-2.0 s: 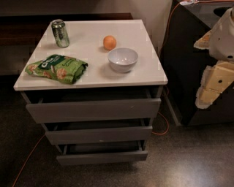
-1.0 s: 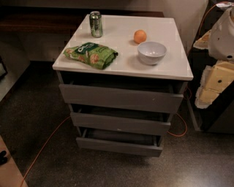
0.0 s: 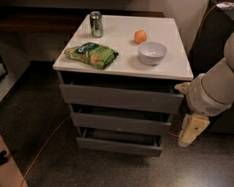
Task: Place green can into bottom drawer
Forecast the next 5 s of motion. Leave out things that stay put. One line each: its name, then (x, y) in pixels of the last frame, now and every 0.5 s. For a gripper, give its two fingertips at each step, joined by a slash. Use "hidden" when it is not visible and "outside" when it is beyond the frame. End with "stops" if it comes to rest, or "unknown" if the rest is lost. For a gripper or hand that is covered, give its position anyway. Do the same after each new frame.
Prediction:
robot gripper: (175, 87)/(182, 145) (169, 101)/(174, 154) (165, 107)/(169, 157) (161, 111)/(164, 160) (154, 117)/(156, 162) (148, 123)/(148, 165) (144, 127)/(143, 167) (139, 131)/(139, 167) (136, 134)/(137, 169) (134, 137)/(136, 171) (132, 140)/(134, 172)

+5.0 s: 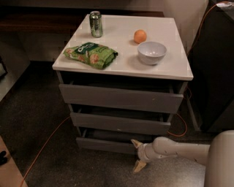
gray drawer: (119, 142) (119, 142) (119, 142) (119, 142) (119, 142) (119, 144) (119, 147) (118, 149) (117, 152) stops
robot gripper: (132, 140)/(134, 172) (130, 140)/(133, 170) (129, 140)/(132, 169) (131, 139)/(132, 165) (131, 139)/(131, 157) (131, 144)/(131, 154) (132, 149)/(131, 159) (132, 154)/(131, 164) (132, 159)/(131, 169) stops

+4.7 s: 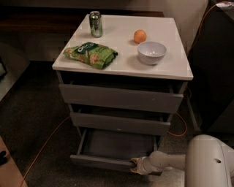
gray drawer: (117, 152) (117, 153) (117, 154) (117, 156) (117, 156) stops
robot gripper: (132, 160)/(131, 170) (131, 162)/(131, 172) (131, 163)/(131, 174) (131, 166)/(131, 177) (131, 167)/(131, 178) (132, 168)/(132, 181) (133, 171)/(133, 186) (133, 169)/(134, 186) (132, 168)/(133, 186) (129, 166)/(131, 186) (122, 160)/(126, 186)

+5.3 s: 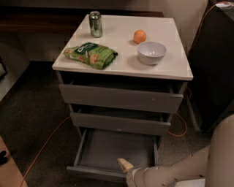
robot gripper: (118, 159)/(122, 186) (111, 156)/(118, 186) (108, 152)/(117, 186) (107, 148)/(116, 186) (103, 136)/(112, 183) (98, 125)/(109, 173) (92, 114)/(106, 163) (89, 105)/(107, 155) (88, 102)/(108, 151) (90, 91)/(106, 141) (88, 79)/(103, 130)

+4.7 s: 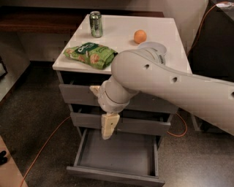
robot gripper: (91, 88)/(105, 138) (87, 75)/(102, 127) (83, 62)/(98, 115) (93, 45)/(101, 100) (102, 29)/(103, 85) (100, 29)/(101, 82) (96, 28)/(95, 73) (99, 24)/(93, 64) (102, 21)/(90, 55) (107, 19)/(94, 47) (110, 18)/(97, 43)

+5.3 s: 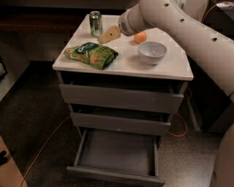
green can: (96, 24) (95, 29) (94, 33) (94, 33) (94, 33) (95, 33) (95, 33) (97, 28) (96, 20) (95, 24) (96, 26)
gray drawer: (116, 158) (116, 164) (117, 169) stops
robot gripper: (112, 17)/(99, 41) (112, 17)/(99, 41) (112, 17)/(99, 41) (106, 16)/(94, 37) (97, 17)/(85, 32) (94, 19)/(84, 31) (91, 20)/(84, 30) (94, 19)/(87, 24) (93, 11)/(86, 16) (92, 15)/(85, 20) (92, 16)/(85, 22)

